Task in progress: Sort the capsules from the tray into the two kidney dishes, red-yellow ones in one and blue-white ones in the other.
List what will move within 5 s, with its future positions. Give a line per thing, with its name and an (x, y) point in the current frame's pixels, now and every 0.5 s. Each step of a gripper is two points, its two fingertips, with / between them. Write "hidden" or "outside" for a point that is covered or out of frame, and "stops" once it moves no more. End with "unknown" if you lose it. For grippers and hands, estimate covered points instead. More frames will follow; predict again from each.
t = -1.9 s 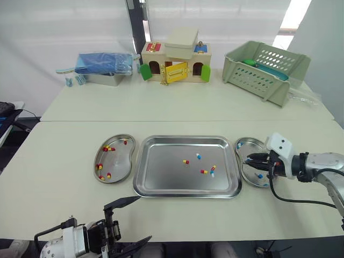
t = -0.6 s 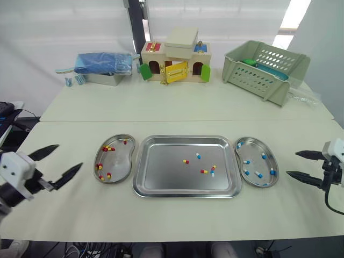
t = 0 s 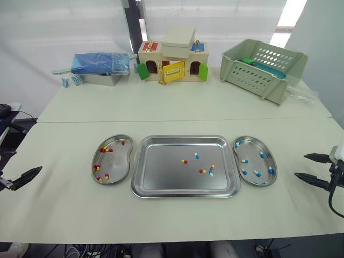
red-yellow capsule: (184, 161) (186, 161) (187, 161) (187, 161) (187, 161) hidden hidden hidden hidden (122, 140) (122, 141)
left gripper: (17, 152)/(42, 166) (82, 147)/(98, 166) (149, 144)/(156, 166) (184, 149)/(185, 172) (192, 157)/(192, 168) (192, 160)/(192, 164) (178, 149)/(178, 152) (131, 148)/(132, 150) (121, 147)/(127, 153) (102, 147)/(120, 160) (34, 155)/(60, 168)
right gripper: (303, 156)/(293, 173) (282, 180)/(275, 204) (263, 191)/(255, 218) (256, 191)/(244, 216) (258, 190)/(244, 213) (258, 188)/(245, 211) (250, 189)/(240, 217) (238, 180)/(232, 209) (235, 178)/(230, 208) (247, 175)/(240, 202) (298, 154)/(285, 171)

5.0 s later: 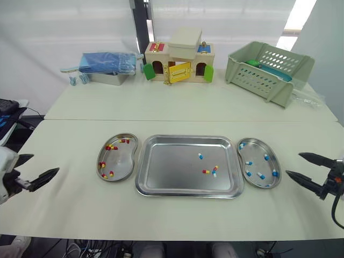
blue-white capsule: (200, 156) (200, 156) (199, 156) (200, 156) (201, 156) (200, 156) (199, 156) (205, 156) (240, 157) (258, 164) (254, 174)
left gripper: (34, 155)/(60, 168) (29, 165)/(54, 177) (55, 164)/(78, 180) (89, 184)/(111, 207) (124, 204)/(144, 235) (123, 203)/(144, 235) (122, 203)/(144, 234) (124, 202)/(145, 234) (136, 200)/(151, 238) (143, 200)/(154, 242) (117, 192)/(131, 227)
right gripper: (298, 154)/(285, 171) (304, 153)/(291, 168) (304, 144)/(293, 159) (256, 141)/(247, 158) (209, 138)/(200, 157) (205, 144)/(199, 157) (202, 149)/(198, 158) (206, 153)/(204, 158) (240, 155)/(239, 158) (261, 154)/(257, 163) (270, 151)/(262, 170)

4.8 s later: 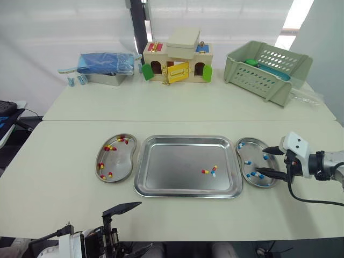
red-yellow capsule: (205, 171) (204, 171) (204, 171) (204, 171) (204, 171) (205, 171) (205, 171) (205, 172) (205, 173) (195, 166) (148, 148)
left gripper: (142, 202)/(153, 243) (79, 178)/(98, 203) (31, 158)/(56, 171) (47, 155)/(69, 169) (93, 153)/(109, 171) (160, 154)/(166, 176) (202, 157)/(203, 181) (208, 164)/(207, 185) (208, 170)/(208, 177) (196, 165)/(197, 168) (148, 147)/(149, 150)
right gripper: (262, 150)/(254, 169) (283, 153)/(273, 170) (299, 155)/(288, 172) (297, 158)/(287, 177) (284, 167)/(275, 189) (264, 180)/(255, 206) (253, 188)/(243, 217) (254, 190)/(243, 217) (255, 189)/(243, 216) (251, 189)/(241, 217) (245, 185)/(239, 215)

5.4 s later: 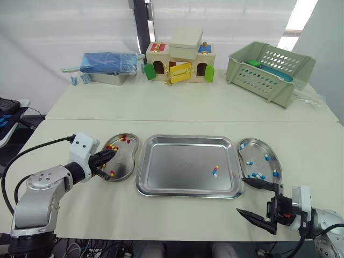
red-yellow capsule: (114, 150) (117, 165) (114, 170) stops
blue-white capsule: (214, 174) (214, 174) (213, 174) (213, 174) (212, 174) (213, 174) (214, 174) (214, 175) (213, 175) (239, 171) (260, 167)
left gripper: (116, 150)/(116, 153) (97, 154)/(109, 159) (63, 157)/(88, 167) (46, 159)/(72, 169) (29, 160)/(56, 171) (117, 181)/(131, 209) (133, 199)/(145, 237) (134, 203)/(146, 242) (133, 200)/(146, 238) (144, 201)/(154, 240) (152, 201)/(160, 242)
right gripper: (241, 179)/(236, 209) (250, 170)/(244, 197) (273, 149)/(262, 169) (289, 149)/(278, 165) (306, 149)/(293, 160) (272, 156)/(263, 174) (233, 163)/(221, 179) (218, 169)/(206, 188) (214, 172)/(211, 178) (240, 170)/(238, 174) (261, 166)/(260, 170)

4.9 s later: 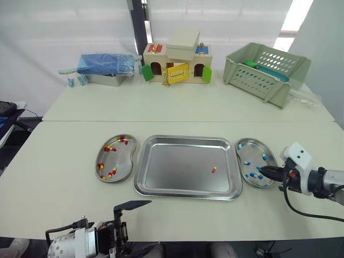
left gripper: (152, 201)/(160, 242) (153, 200)/(161, 242) (137, 189)/(148, 224) (65, 153)/(86, 169) (34, 162)/(57, 175) (86, 157)/(100, 176) (145, 155)/(151, 177) (183, 157)/(185, 180) (214, 159)/(213, 183) (217, 160)/(216, 183) (218, 163)/(218, 180)
right gripper: (260, 168)/(259, 171) (266, 162)/(262, 168) (275, 157)/(262, 172) (299, 157)/(290, 173) (302, 163)/(296, 180) (288, 179)/(284, 202) (273, 189)/(268, 214) (264, 189)/(255, 213) (257, 189)/(245, 212) stops

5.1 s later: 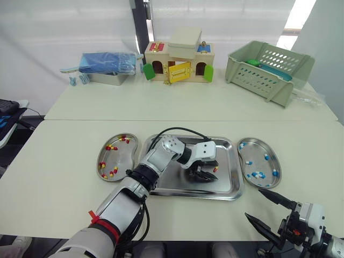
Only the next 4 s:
red-yellow capsule: (216, 169) (215, 170) (216, 171) (215, 170) (199, 162) (139, 154) (120, 155) (122, 159) (128, 163)
left gripper: (219, 164)/(218, 179) (219, 166)/(219, 176) (219, 168)/(219, 174) (216, 169)/(217, 173) (200, 160)/(200, 164) (141, 154)/(142, 157) (121, 154)/(122, 157) (103, 149)/(112, 156) (83, 141)/(103, 154)
right gripper: (258, 190)/(245, 213) (258, 190)/(244, 212) (257, 189)/(243, 211) (255, 189)/(242, 211) (250, 189)/(239, 214) (240, 188)/(235, 220) (238, 186)/(234, 217) (250, 179)/(246, 207) (266, 171)/(261, 196)

